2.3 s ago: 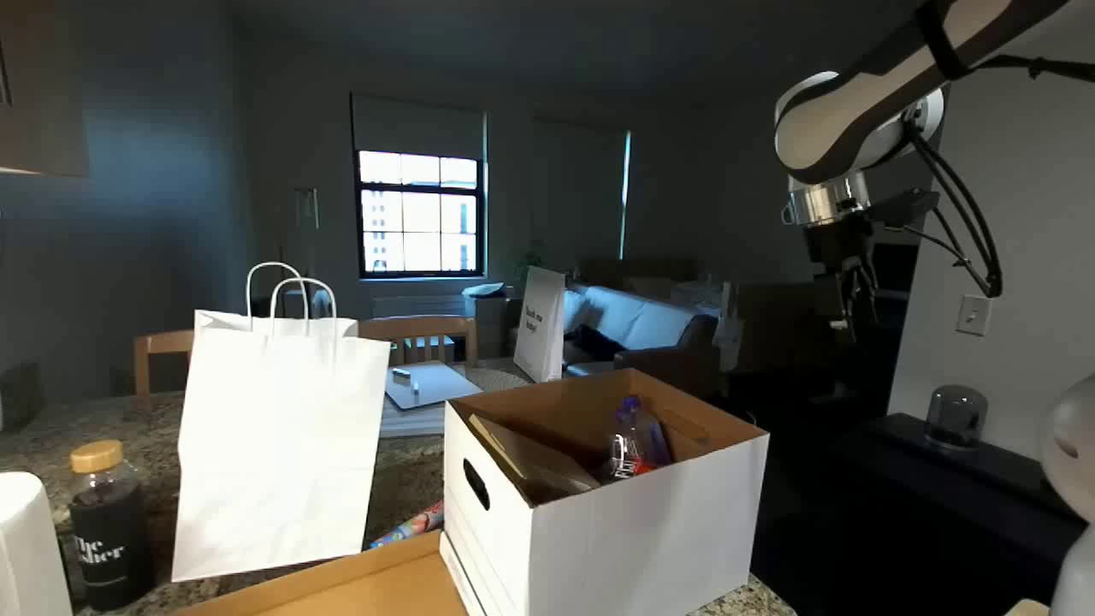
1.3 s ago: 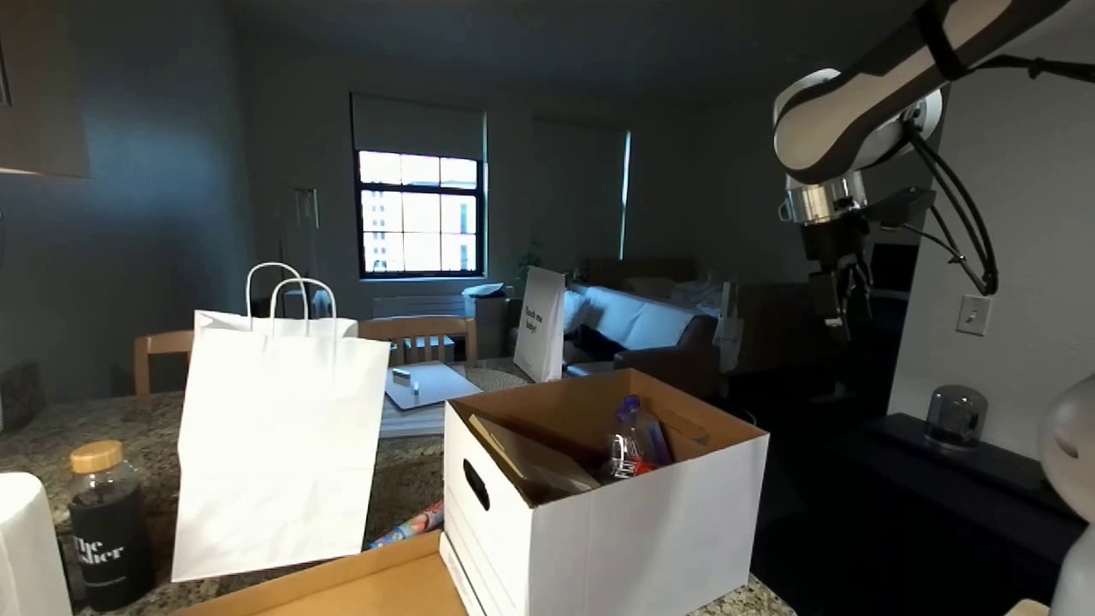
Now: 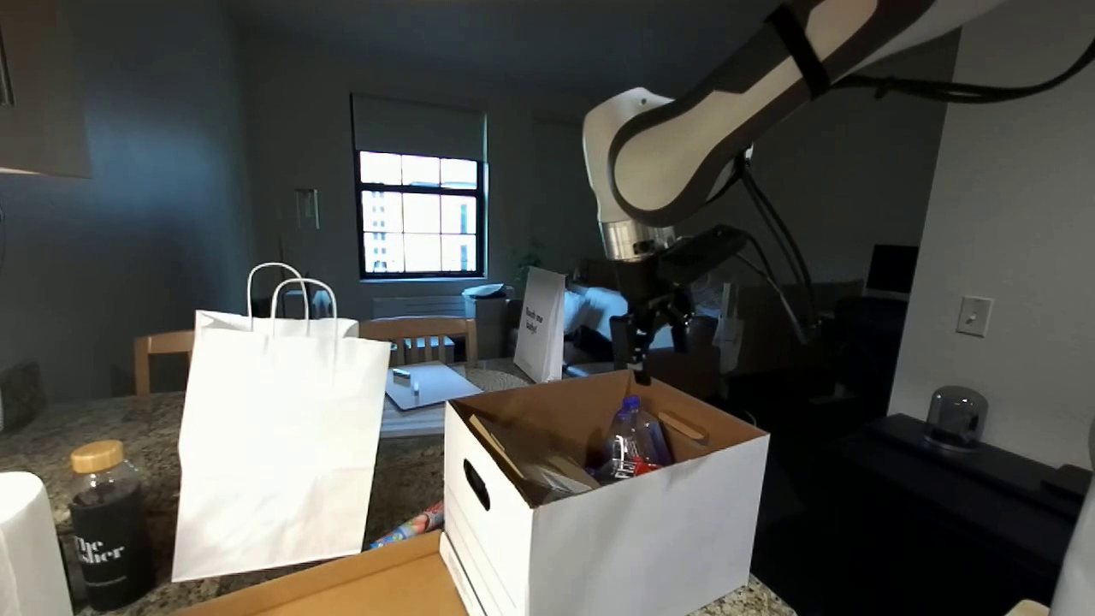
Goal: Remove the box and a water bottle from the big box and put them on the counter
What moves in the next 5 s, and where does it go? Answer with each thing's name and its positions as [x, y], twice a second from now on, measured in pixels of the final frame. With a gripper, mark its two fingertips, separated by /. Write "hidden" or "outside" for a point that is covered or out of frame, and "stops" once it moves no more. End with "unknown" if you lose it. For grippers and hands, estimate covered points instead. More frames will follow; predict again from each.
gripper: [682, 350]/[646, 380] [636, 403]/[599, 442] [601, 418]/[562, 457] [580, 430]/[541, 470] [569, 449]/[524, 482] [567, 435]/[517, 454] [569, 443]/[517, 457] [572, 463]/[520, 479] [563, 461]/[510, 475] [562, 463]/[509, 477] [570, 475]/[516, 487]

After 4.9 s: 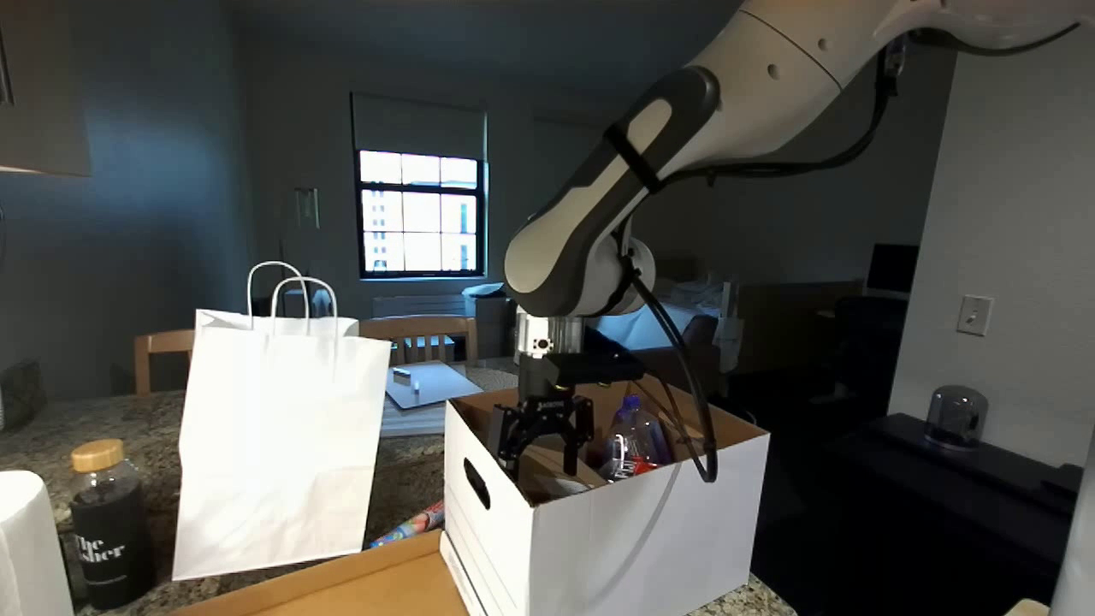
flat brown cardboard box with white label: [551, 483] [562, 474] [566, 455] [564, 459] [558, 467] stops
gripper: [568, 475]/[514, 488] [587, 462]/[535, 470] [620, 429]/[569, 431] [659, 398]/[608, 391] [667, 386]/[616, 370] [628, 414]/[572, 409] [601, 428]/[546, 441] [584, 413]/[534, 441] [595, 424]/[548, 458] [604, 442]/[561, 479] [585, 434]/[547, 471]

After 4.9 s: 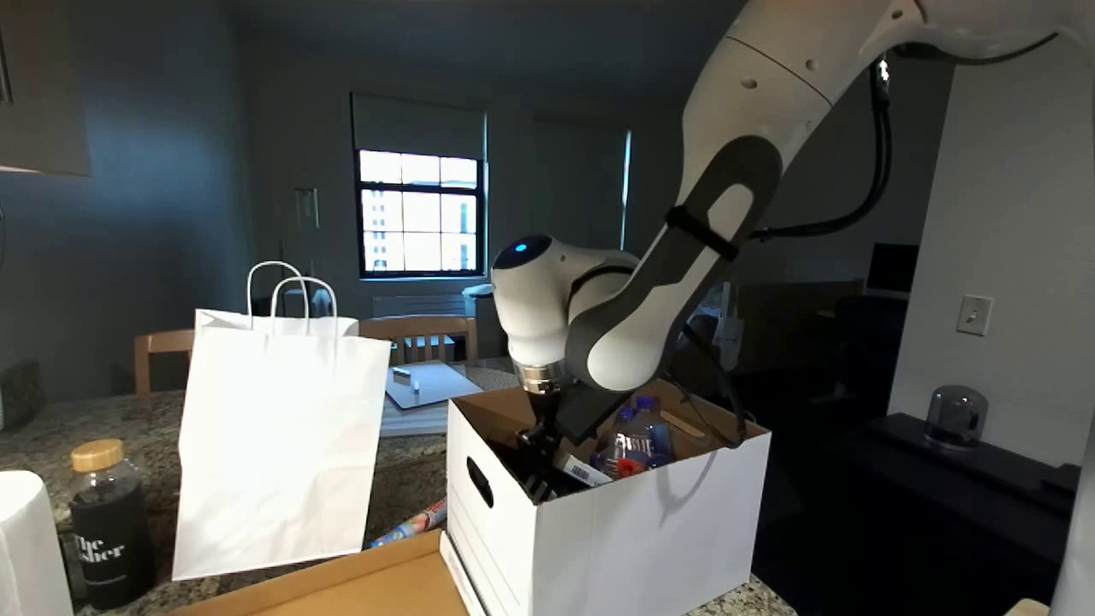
flat brown cardboard box with white label: [558, 467] [557, 465] [573, 452] [585, 417] [597, 382] [592, 358] [551, 356] [508, 353] [460, 351] [417, 381] [403, 460]
gripper: [590, 437]/[552, 475] [574, 430]/[541, 467] [577, 427]/[562, 445] [591, 433]/[581, 445] [622, 376]/[609, 386] [609, 320]/[594, 328] [565, 312]/[550, 322] [523, 299]/[509, 313] [483, 295]/[469, 311] [440, 324]/[425, 341] [421, 407]/[407, 424]

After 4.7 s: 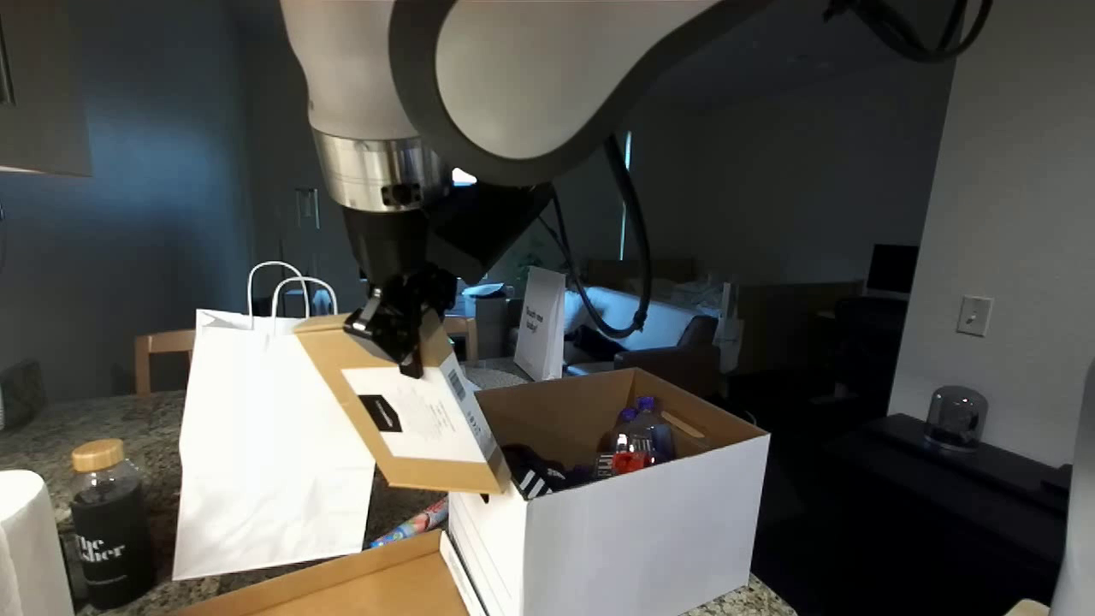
flat brown cardboard box with white label: [404, 404] [401, 487] [390, 548] [389, 572] [388, 596] [387, 613] stops
gripper: [428, 352]/[413, 369] [420, 431]/[406, 449] [399, 494]/[385, 516] [362, 471]/[348, 492] [364, 452]/[330, 502] [373, 445]/[324, 517] [407, 395]/[363, 462] [498, 294]/[459, 344] [609, 290]/[558, 314] [660, 329]/[608, 342] [661, 333]/[610, 345]

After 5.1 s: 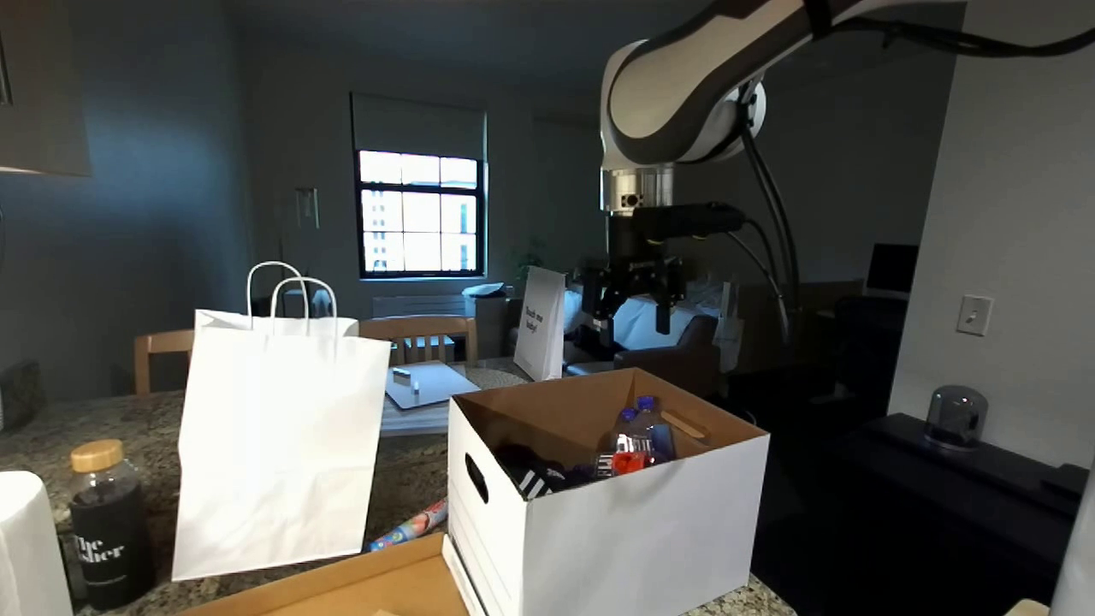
gripper: [661, 333]/[610, 345] [666, 303]/[619, 319] [665, 272]/[622, 291] [671, 230]/[627, 246] [686, 240]/[637, 252] [683, 264]/[636, 278] [687, 288]/[642, 305] [693, 307]/[656, 338] [683, 319]/[649, 353] [664, 340]/[629, 368] [659, 349]/[622, 374]

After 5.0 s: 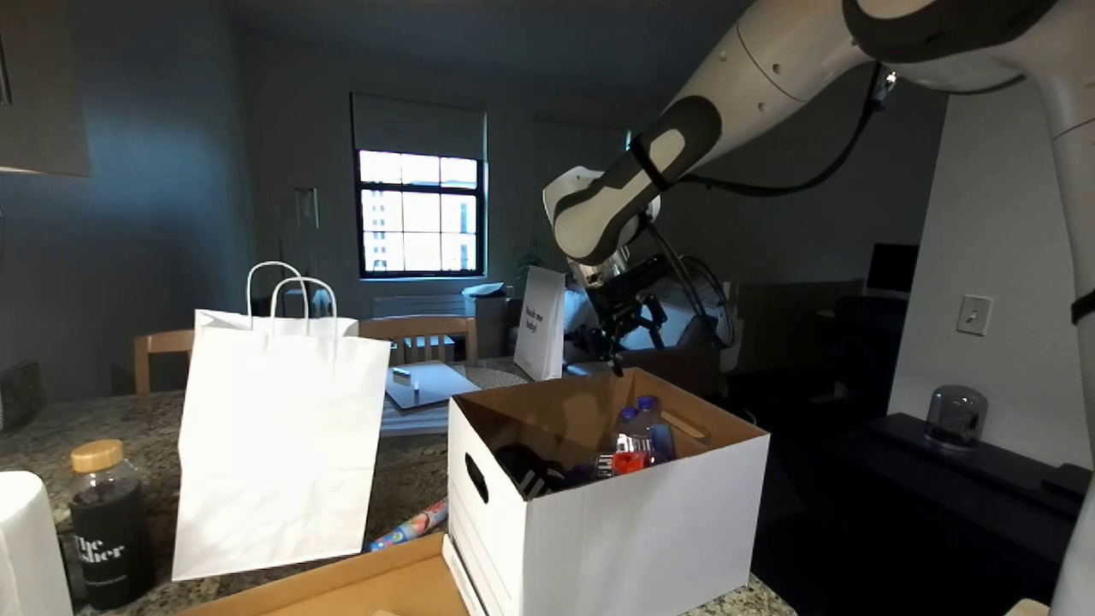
gripper: [659, 349]/[622, 374] [662, 361]/[626, 387] [662, 380]/[627, 406] [659, 385]/[625, 412] [650, 386]/[617, 415] [645, 392]/[612, 422] [651, 393]/[619, 423] [651, 395]/[619, 424] [644, 405]/[626, 421] [627, 410]/[625, 412] [624, 388]/[609, 399]

